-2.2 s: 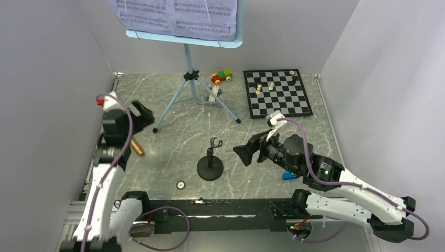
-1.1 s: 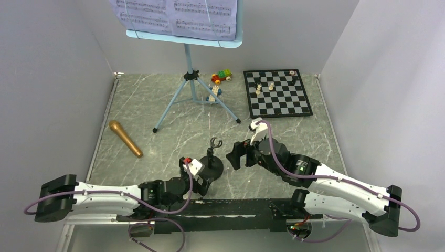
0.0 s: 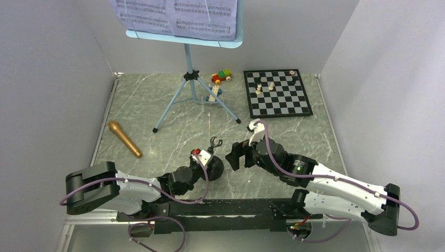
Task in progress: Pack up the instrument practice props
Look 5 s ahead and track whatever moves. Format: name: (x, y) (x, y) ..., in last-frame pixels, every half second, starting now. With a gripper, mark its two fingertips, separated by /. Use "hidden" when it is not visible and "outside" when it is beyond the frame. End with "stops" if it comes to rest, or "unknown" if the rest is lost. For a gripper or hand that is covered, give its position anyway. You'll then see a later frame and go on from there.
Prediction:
black microphone stand: (211, 162) (187, 146) (161, 134) (133, 124) (132, 113) (133, 111) stops
robot's left gripper: (209, 153)/(218, 161) (201, 151)/(203, 152) (139, 126)/(141, 125) (128, 117)/(130, 116) (126, 99)/(128, 99) (130, 104)/(132, 104) (121, 108)/(139, 103) (117, 98)/(138, 90) (159, 101)/(177, 102) (166, 103)/(176, 105) (170, 103)/(175, 104)

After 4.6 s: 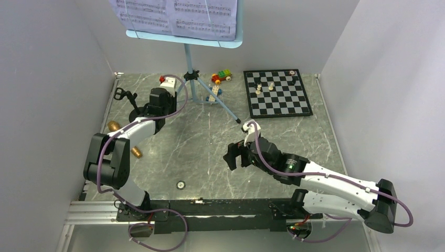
light blue music stand: (187, 47) (187, 47) (187, 47) (187, 47) (188, 48) (190, 52) (195, 56) (203, 63) (212, 66) (213, 67) (206, 67)
sheet music page: (204, 19) (204, 19) (204, 19) (204, 19) (205, 19) (209, 23) (215, 30) (227, 38) (239, 41) (241, 42) (233, 41)
sheet music page: (143, 16) (143, 16) (143, 16) (143, 16) (143, 16) (143, 20) (146, 25) (153, 32) (161, 35) (162, 36) (154, 36)
robot's left gripper: (168, 103)/(175, 104) (170, 103)/(175, 104) (170, 104)/(175, 105) (170, 104)/(175, 105) (171, 105)/(175, 106) (173, 111)/(177, 112) (176, 123)/(181, 124) (182, 134)/(186, 135) (188, 140)/(193, 141) (189, 140)/(194, 141) (185, 142)/(190, 143)
robot's right gripper: (225, 156)/(243, 147) (231, 137)/(251, 133) (225, 116)/(242, 113) (226, 116)/(238, 112) (230, 114)/(233, 112) (231, 119)/(235, 118) (236, 134)/(239, 133) (242, 148)/(246, 147) (249, 156)/(253, 155) (250, 156)/(254, 155) (248, 153)/(251, 152)

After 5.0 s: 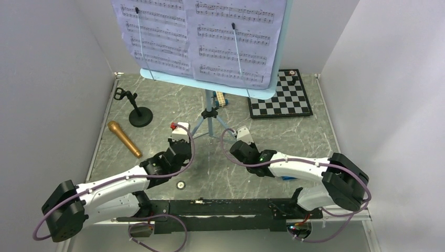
light blue music stand: (206, 67) (195, 66) stops
sheet music page: (233, 41) (222, 39) stops
sheet music page: (154, 36) (140, 37) stops
robot's left gripper: (185, 142)/(190, 143) (179, 146)/(184, 146) (178, 145)/(183, 145) (168, 152)/(188, 152) (170, 138)/(190, 141) (174, 121)/(191, 134) (197, 84)/(210, 106) (207, 73)/(221, 91) (216, 64)/(231, 79) (220, 58)/(236, 70) (224, 56)/(237, 65)
robot's right gripper: (248, 154)/(251, 152) (242, 147)/(245, 145) (240, 143)/(244, 141) (235, 148)/(248, 143) (244, 129)/(261, 125) (278, 98)/(296, 93) (251, 77)/(266, 71) (250, 75)/(264, 70) (244, 73)/(254, 70) (247, 72)/(254, 69) (258, 70)/(268, 67)

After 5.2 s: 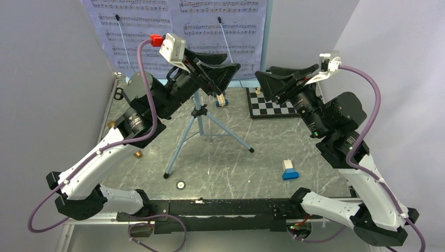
sheet music page: (220, 38) (220, 38) (220, 38) (222, 38) (224, 38) (240, 39) (294, 43) (295, 59) (253, 106) (246, 134) (277, 125)
robot's left gripper: (226, 55)/(239, 63) (226, 54)/(238, 62) (230, 54)/(242, 62) (231, 53)/(238, 58) (234, 51)/(239, 54) (237, 52)/(237, 52) (236, 54)/(236, 54) (231, 51)/(239, 55) (208, 71)/(226, 84) (172, 121)/(186, 129) (166, 141)/(181, 144)
robot's right gripper: (256, 71)/(270, 66) (248, 68)/(263, 64) (245, 69)/(258, 66) (246, 67)/(250, 66) (251, 66)/(251, 66) (264, 67)/(264, 67) (305, 82)/(305, 82) (293, 117)/(293, 117) (280, 150)/(280, 150) (269, 154)/(270, 154) (284, 133)/(284, 133)

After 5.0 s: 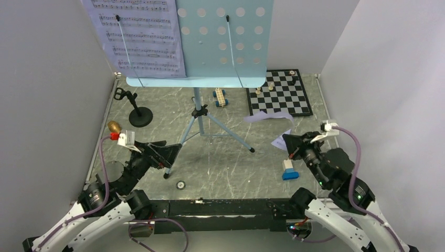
sheet music page: (277, 126) (285, 110) (276, 98) (277, 88) (271, 105) (268, 111) stops
robot's left gripper: (166, 141)/(181, 143) (160, 145)/(175, 146) (164, 147)/(180, 148) (168, 147)/(184, 149) (173, 151)/(187, 153) (169, 155)/(185, 155) (156, 148)/(172, 147) (125, 135)/(144, 135) (105, 113)/(128, 116) (100, 79)/(129, 84) (108, 66)/(138, 70)
robot's right gripper: (284, 134)/(284, 134) (269, 109)/(269, 109) (277, 78)/(277, 78) (277, 93)/(277, 93) (277, 121)/(278, 121) (279, 118)/(287, 127) (263, 118)/(275, 119) (236, 147)/(250, 137) (187, 144)/(203, 126) (160, 101)/(189, 88) (172, 75)/(201, 69)

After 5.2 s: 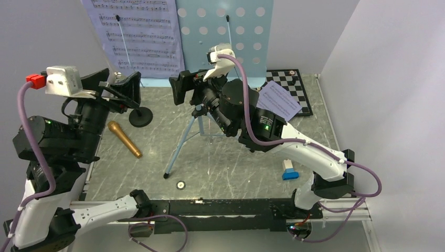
sheet music page: (137, 38) (137, 38) (137, 38) (137, 38) (137, 38) (138, 38) (141, 38) (170, 40) (220, 55) (207, 106) (207, 143)
robot's left gripper: (110, 68)/(140, 71) (112, 66)/(139, 67) (113, 64)/(137, 64) (121, 59)/(141, 60) (123, 54)/(137, 54) (133, 55)/(134, 55) (133, 57)/(133, 57) (133, 58)/(133, 58) (124, 61)/(140, 60) (109, 82)/(134, 81) (115, 111)/(136, 109)
robot's right gripper: (171, 77)/(199, 70) (165, 76)/(192, 69) (167, 73)/(185, 69) (172, 70)/(181, 68) (174, 68)/(180, 66) (174, 68)/(178, 67) (178, 70)/(178, 69) (207, 69)/(207, 69) (241, 99)/(242, 99) (234, 154)/(234, 154) (277, 136)/(277, 136)

